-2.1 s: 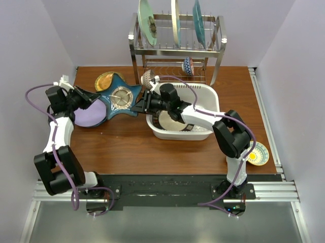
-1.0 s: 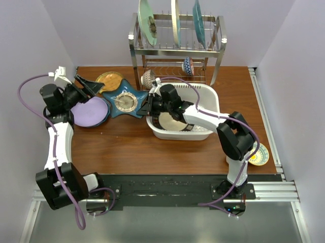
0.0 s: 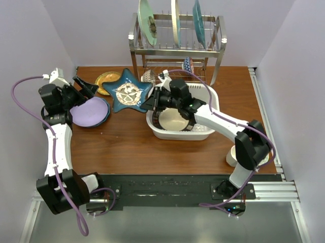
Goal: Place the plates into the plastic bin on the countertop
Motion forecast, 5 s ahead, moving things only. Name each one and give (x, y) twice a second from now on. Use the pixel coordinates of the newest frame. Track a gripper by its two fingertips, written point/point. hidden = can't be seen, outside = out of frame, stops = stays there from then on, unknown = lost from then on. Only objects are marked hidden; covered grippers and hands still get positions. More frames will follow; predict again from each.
blue star-shaped plate: (128, 93) (147, 87) (162, 94) (172, 105) (175, 109) (175, 111) (174, 114) stops
robot's left gripper: (85, 93)/(97, 86) (86, 95)/(98, 89) (87, 96)/(99, 89) (88, 99)/(100, 91) (89, 100)/(100, 93) (89, 100)/(101, 93) (89, 100)/(101, 93) (90, 101)/(101, 94) (91, 103)/(102, 96) (91, 105)/(101, 96) (83, 107)/(94, 96)
robot's right gripper: (141, 106)/(142, 106) (158, 101)/(159, 101) (173, 106)/(175, 106) (184, 116)/(185, 116) (186, 119)/(188, 119) (185, 122)/(187, 123) (185, 124)/(186, 125) (182, 123)/(188, 124) (184, 114)/(198, 115) (185, 111)/(200, 112) (167, 106)/(181, 104)

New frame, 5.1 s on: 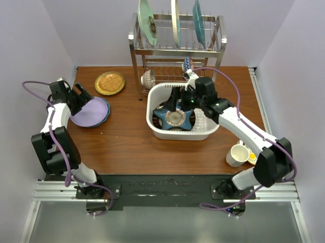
purple plate: (89, 112) (89, 112) (92, 110) (97, 108) (103, 106) (111, 105) (112, 106) (112, 107) (113, 107) (113, 111) (112, 112)
blue polka-dot plate: (92, 112) (92, 112) (92, 112) (96, 111) (103, 109) (110, 108) (112, 109) (112, 110) (112, 111) (114, 115) (114, 115)
robot's left gripper: (81, 108)/(93, 97) (65, 119)/(79, 108) (71, 127)/(83, 117) (82, 120)/(94, 113) (88, 117)/(101, 112) (97, 117)/(109, 113) (100, 123)/(111, 119) (101, 125)/(112, 121) (102, 125)/(113, 122) (98, 128)/(112, 124) (91, 117)/(107, 112)
robot's right gripper: (164, 106)/(178, 104) (141, 111)/(153, 108) (133, 113)/(144, 111) (126, 112)/(137, 110) (120, 111)/(131, 109) (121, 117)/(133, 115) (124, 116)/(135, 114) (125, 113)/(134, 112) (128, 112)/(130, 112) stops

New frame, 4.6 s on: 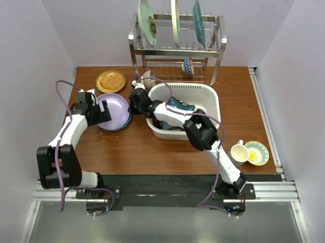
purple plate: (113, 111) (112, 113) (109, 108) (113, 105) (117, 103) (128, 97) (145, 90) (157, 90) (166, 95) (170, 102) (172, 107)
robot's left gripper: (95, 123)/(110, 119) (88, 114)/(105, 109) (82, 111)/(99, 105) (78, 104)/(96, 98) (72, 103)/(89, 94) (67, 103)/(85, 94) (73, 104)/(90, 95) (75, 105)/(92, 96) (76, 106)/(93, 97) (77, 106)/(94, 98) (80, 109)/(96, 101)
robot's right gripper: (129, 110)/(129, 110) (129, 109)/(130, 108) (128, 103)/(128, 103) (130, 105)/(131, 105) (133, 99)/(133, 99) (147, 92)/(148, 92) (165, 88)/(165, 88) (177, 86)/(178, 86) (187, 96)/(187, 96) (190, 102)/(190, 102) (191, 105)/(191, 105)

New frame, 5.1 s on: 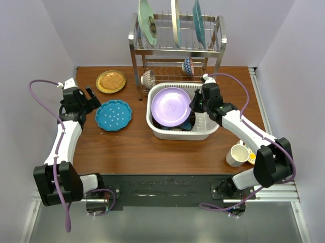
purple plate: (172, 107) (172, 109) (172, 113) stops
blue polka-dot plate: (114, 115) (114, 115) (114, 115) (114, 115) (115, 115) (119, 114) (120, 112) (118, 110) (118, 106) (121, 100) (126, 98)
robot's left gripper: (81, 109)/(97, 101) (84, 111)/(100, 103) (87, 110)/(103, 103) (90, 107)/(104, 100) (93, 121)/(104, 115) (103, 117)/(103, 117) (104, 117)/(104, 117) (101, 115)/(101, 115) (101, 110)/(102, 110) (103, 103)/(103, 103) (109, 99)/(109, 99)
robot's right gripper: (191, 105)/(191, 105) (191, 109)/(191, 109) (190, 113)/(194, 113) (187, 105)/(201, 106) (181, 105)/(194, 106) (175, 104)/(187, 105) (174, 104)/(186, 105) (171, 103)/(182, 105) (165, 104)/(175, 105) (154, 108)/(164, 108) (153, 105)/(162, 105)

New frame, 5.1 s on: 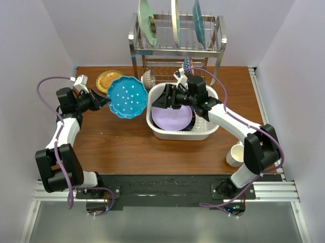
blue polka-dot plate: (127, 97) (135, 100) (136, 101) (136, 101) (137, 106) (137, 106) (143, 105) (155, 98) (166, 96) (169, 105) (170, 110)
robot's left gripper: (109, 99)/(110, 99) (118, 99)/(118, 99) (119, 99)/(119, 99) (119, 99)/(119, 99) (107, 96)/(119, 96) (86, 103)/(102, 97) (86, 107)/(102, 101) (90, 108)/(105, 102) (92, 108)/(107, 102) stops
robot's right gripper: (153, 105)/(162, 105) (147, 107)/(156, 108) (148, 106)/(151, 107) (148, 106)/(151, 107) (149, 110)/(152, 110) (149, 110)/(152, 110) (155, 109)/(157, 109) (168, 102)/(170, 103) (175, 102)/(178, 104) (179, 109)/(182, 110) (180, 114)/(183, 115)

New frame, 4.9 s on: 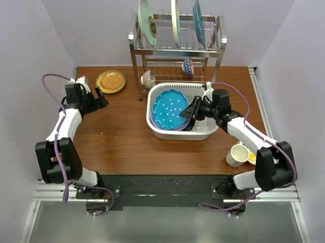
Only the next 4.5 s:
clear glass plate: (112, 80) (112, 80) (112, 80) (112, 80) (112, 80) (112, 80) (112, 80) (112, 80) (113, 80) (120, 89)
robot's left gripper: (93, 108)/(108, 103) (93, 108)/(108, 103) (93, 108)/(108, 103) (94, 109)/(108, 103) (95, 108)/(109, 102) (99, 98)/(110, 90) (104, 94)/(109, 89) (106, 97)/(109, 93) (106, 94)/(107, 91) (107, 93)/(108, 93)
robot's right gripper: (180, 114)/(183, 115) (183, 121)/(186, 122) (182, 117)/(191, 118) (186, 116)/(198, 116) (187, 111)/(201, 111) (183, 104)/(196, 104) (183, 103)/(195, 103) stops

